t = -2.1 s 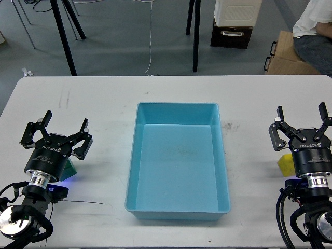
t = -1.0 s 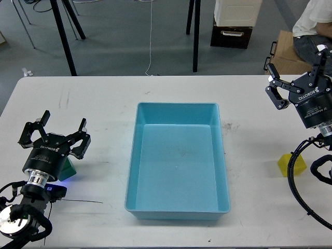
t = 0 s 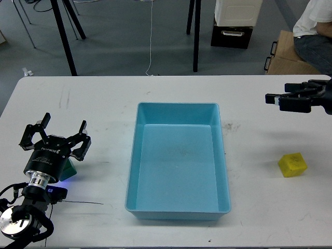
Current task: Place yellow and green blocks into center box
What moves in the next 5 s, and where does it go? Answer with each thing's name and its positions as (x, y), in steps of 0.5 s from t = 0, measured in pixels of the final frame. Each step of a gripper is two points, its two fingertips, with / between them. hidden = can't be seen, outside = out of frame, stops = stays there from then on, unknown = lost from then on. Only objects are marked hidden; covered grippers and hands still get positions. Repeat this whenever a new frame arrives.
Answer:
yellow block: (292, 164) (292, 164) (292, 164) (292, 164) (292, 164) (280, 144) (264, 116) (243, 110) (216, 130) (188, 153) (180, 163)
robot's right gripper: (283, 118)/(301, 109) (299, 164)/(320, 157) (298, 162)/(322, 155) (291, 162)/(314, 155) (282, 163)/(304, 156) (283, 169)/(294, 165) (276, 133)/(277, 133) (245, 110)/(247, 107) (196, 133)/(197, 130) (175, 165)/(177, 155) (181, 171)/(187, 145)

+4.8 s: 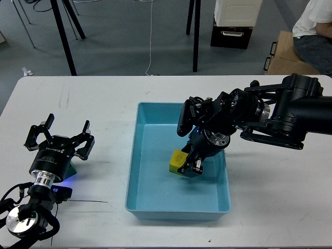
green block: (63, 167) (63, 167) (63, 167) (63, 167) (63, 167) (63, 167) (63, 167) (63, 167) (66, 125) (86, 63) (169, 89)
robot's left gripper: (56, 116)/(89, 123) (48, 103)/(82, 114) (0, 61)/(32, 84) (46, 71)/(38, 83) (74, 159)/(56, 136) (84, 163)/(69, 140) (76, 163)/(60, 143) (70, 170)/(57, 154) (65, 160)/(62, 157) (88, 60)/(84, 56) (187, 93)/(186, 86)
robot's right gripper: (179, 174)/(185, 148) (157, 123)/(170, 101) (113, 37)/(132, 30) (229, 18)/(225, 38) (325, 59)/(303, 82) outside/(311, 94) outside/(313, 99) outside/(313, 100) outside/(315, 101) outside/(329, 115) outside

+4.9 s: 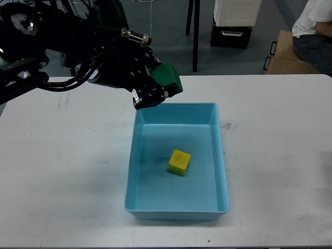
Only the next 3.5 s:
green block: (166, 80) (182, 128) (184, 147) (184, 152) stops
robot's left gripper: (174, 81)/(173, 75) (189, 126)/(188, 120) (190, 157)/(189, 150) (188, 159)/(181, 133) (194, 144)/(182, 117) (189, 72)/(171, 62) (86, 33)/(104, 56) (63, 93)/(97, 103)
robot's right gripper: outside outside outside outside outside (323, 61)/(302, 84) (294, 39)/(260, 61) (310, 80)/(272, 85)

